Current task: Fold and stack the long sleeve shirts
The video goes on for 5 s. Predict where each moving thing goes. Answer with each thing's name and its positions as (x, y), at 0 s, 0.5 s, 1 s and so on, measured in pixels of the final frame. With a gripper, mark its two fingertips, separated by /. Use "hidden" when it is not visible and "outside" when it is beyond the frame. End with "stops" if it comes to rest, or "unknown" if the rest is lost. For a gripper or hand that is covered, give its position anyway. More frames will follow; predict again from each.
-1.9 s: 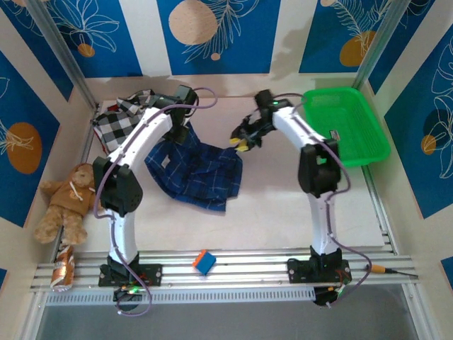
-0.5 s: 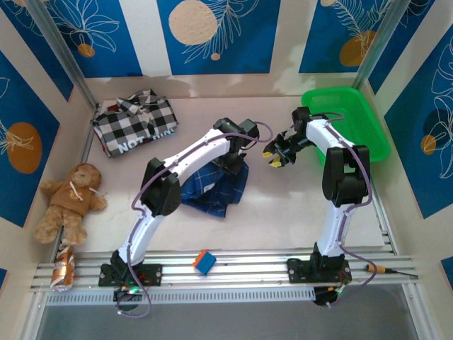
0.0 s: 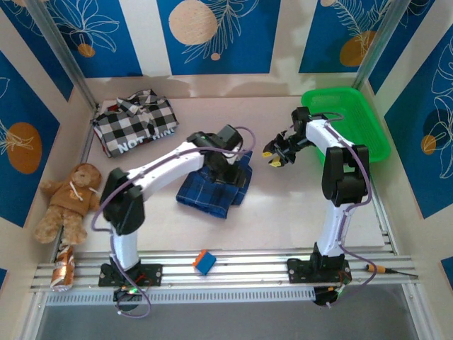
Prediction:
blue plaid shirt: (216, 180) (216, 180) (217, 180) (226, 179) (225, 180) (226, 179) (227, 178) (226, 178) (226, 178) (226, 178) (261, 170)
robot's left gripper: (226, 182)/(239, 184) (202, 175)/(215, 172) (203, 191)/(215, 187) (220, 176)/(235, 170) (223, 147)/(229, 144) (216, 153)/(222, 151) (215, 133)/(232, 126) (197, 123)/(217, 118) (178, 134)/(199, 128) (171, 137)/(193, 131) (164, 134)/(187, 129)
robot's right gripper: (263, 157)/(269, 163) (239, 152)/(245, 156) (235, 153)/(239, 156) (239, 144)/(245, 148) (234, 174)/(237, 177) (235, 201)/(237, 202) (243, 176)/(256, 182) (250, 177)/(266, 183) (249, 176)/(261, 182) (248, 178)/(253, 180) (275, 166)/(277, 166)

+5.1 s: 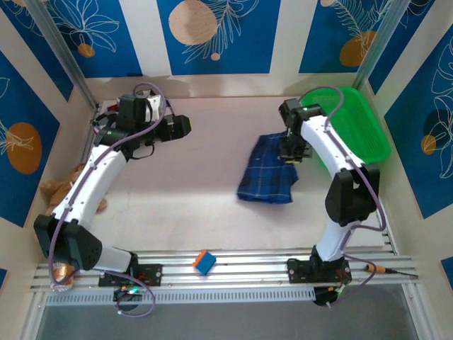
blue plaid shirt: (270, 169) (283, 174) (246, 183) (246, 183) (246, 183) (239, 176) (213, 159) (207, 154) (207, 154) (207, 151) (207, 146)
robot's left gripper: (166, 131)/(188, 126) (172, 125)/(194, 120) (171, 143)/(192, 138) (174, 166)/(192, 156) (216, 182)/(220, 180) (229, 158)/(233, 158) (189, 126)/(204, 118) (166, 160)/(185, 147) (173, 178)/(189, 163) (178, 177)/(188, 168) (188, 165)/(193, 161)
robot's right gripper: (291, 161)/(292, 161) (291, 155)/(292, 154) (227, 186)/(230, 185) (205, 173)/(219, 174) (273, 183)/(274, 183) (250, 197)/(251, 197) (205, 171)/(206, 171) (187, 157)/(197, 165) (226, 132)/(242, 142) (232, 137)/(247, 146) (234, 137)/(248, 147)

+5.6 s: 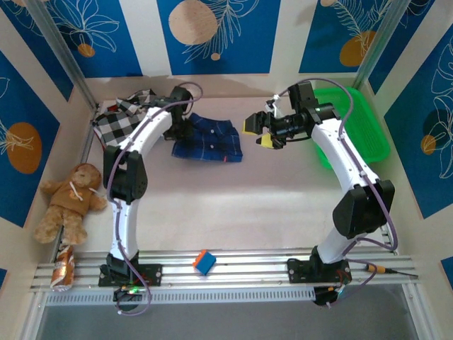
blue plaid shirt: (206, 140) (187, 116) (168, 93) (155, 77) (154, 74) (148, 90) (141, 101) (135, 110) (131, 115) stops
robot's left gripper: (182, 138)/(182, 138) (176, 96)/(176, 96) (168, 82)/(169, 82) (144, 56)/(144, 56) (142, 57)/(143, 57) (139, 72)/(139, 72) (116, 107)/(116, 107) (106, 117)/(107, 117) (93, 135)/(109, 126) (70, 101)/(92, 86) (140, 90)/(167, 88)
robot's right gripper: (243, 132)/(257, 142) (242, 131)/(255, 141) (241, 131)/(254, 142) (240, 131)/(253, 141) (239, 130)/(252, 141) (237, 130)/(250, 141) (233, 131)/(246, 142) (231, 132)/(244, 144) (230, 136)/(243, 148) (230, 138)/(244, 149) (243, 142)/(261, 148)

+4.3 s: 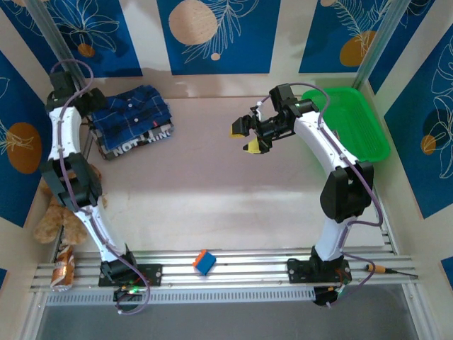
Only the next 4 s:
robot's left gripper: (79, 115)/(100, 101) (96, 80)/(122, 70) (154, 139)/(179, 138) (137, 186)/(161, 181) (129, 173)/(156, 173) (136, 169)/(162, 171) (134, 162)/(159, 164) (134, 161)/(159, 162) unknown
robot's right gripper: (230, 137)/(244, 149) (233, 138)/(248, 148) (273, 153)/(298, 154) (300, 185)/(325, 190) (298, 174)/(323, 177) (292, 172)/(316, 173) (284, 160)/(306, 158) (287, 159)/(309, 159) unknown

